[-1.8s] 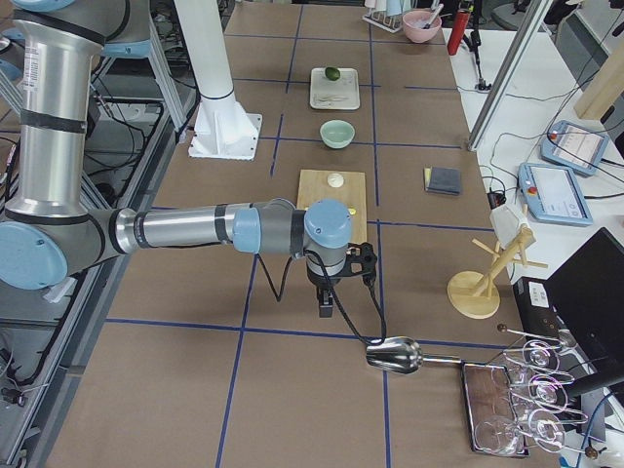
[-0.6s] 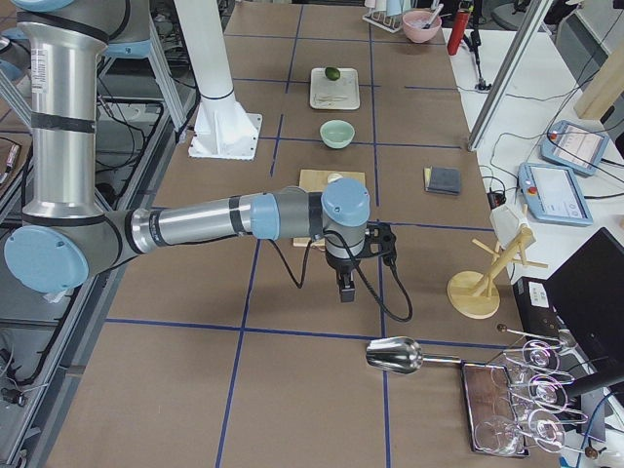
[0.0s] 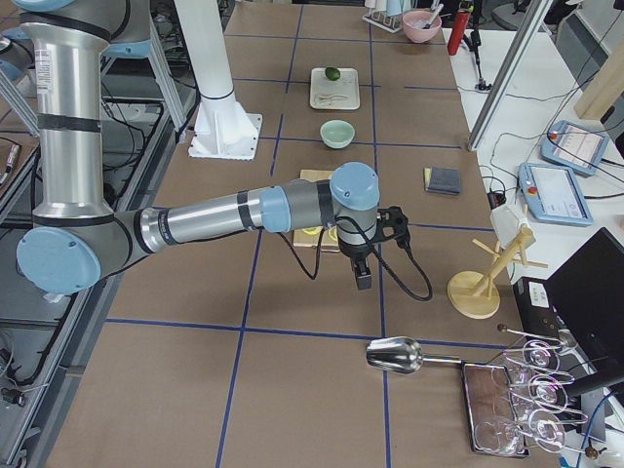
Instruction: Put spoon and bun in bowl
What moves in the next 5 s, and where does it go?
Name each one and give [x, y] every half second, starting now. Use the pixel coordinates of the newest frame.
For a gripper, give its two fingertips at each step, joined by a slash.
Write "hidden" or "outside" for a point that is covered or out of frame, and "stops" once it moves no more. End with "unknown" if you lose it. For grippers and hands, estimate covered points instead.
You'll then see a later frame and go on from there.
white spoon: [331, 98] [331, 98] [331, 98] [331, 98] [331, 98] [331, 98] [331, 96] [331, 94] [340, 94] [349, 100] [348, 112]
robot's left gripper: outside [376, 4]/[365, 12] [356, 43]/[350, 52] [342, 76]/[342, 86] [337, 89]/[337, 98] [334, 92]/[334, 102] [334, 93]/[334, 103] [334, 97]/[334, 100] [338, 93]/[338, 95] [355, 106]/[357, 107] [353, 120]/[356, 122]

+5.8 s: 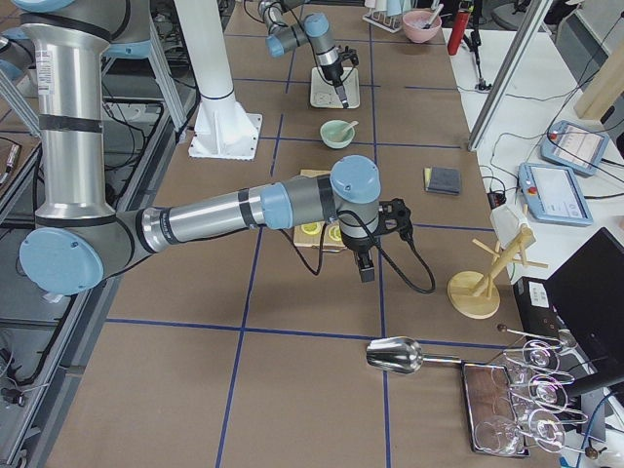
round white bun: hidden hidden hidden [335, 179] [335, 179] [335, 179] [335, 179] [341, 152] [339, 144] [336, 141] [332, 137]
robot's left gripper: [343, 98]/[346, 108] [371, 53]/[364, 64] [375, 5]/[367, 15] outside outside stops
robot's right gripper: [357, 243]/[366, 275] [364, 212]/[375, 241] [366, 176]/[375, 201] [356, 156]/[363, 178] [340, 164]/[345, 183] [330, 168]/[333, 183] [330, 177]/[331, 183] [337, 159]/[337, 161] [332, 129]/[332, 131] [333, 121]/[334, 128] [362, 131]/[368, 148]

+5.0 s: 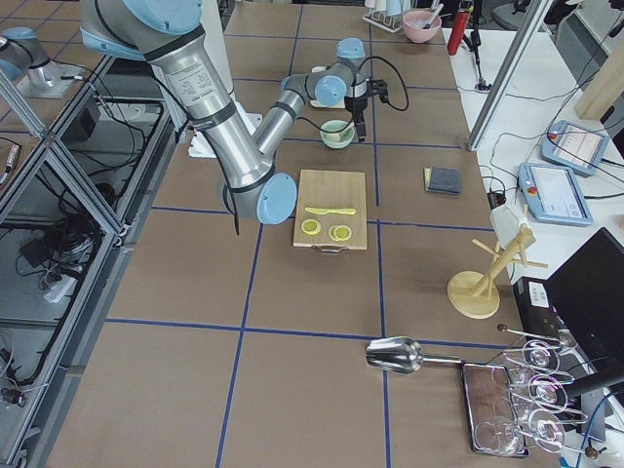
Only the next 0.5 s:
robot's right gripper: [361, 129]/[366, 146] [390, 192]/[403, 214]

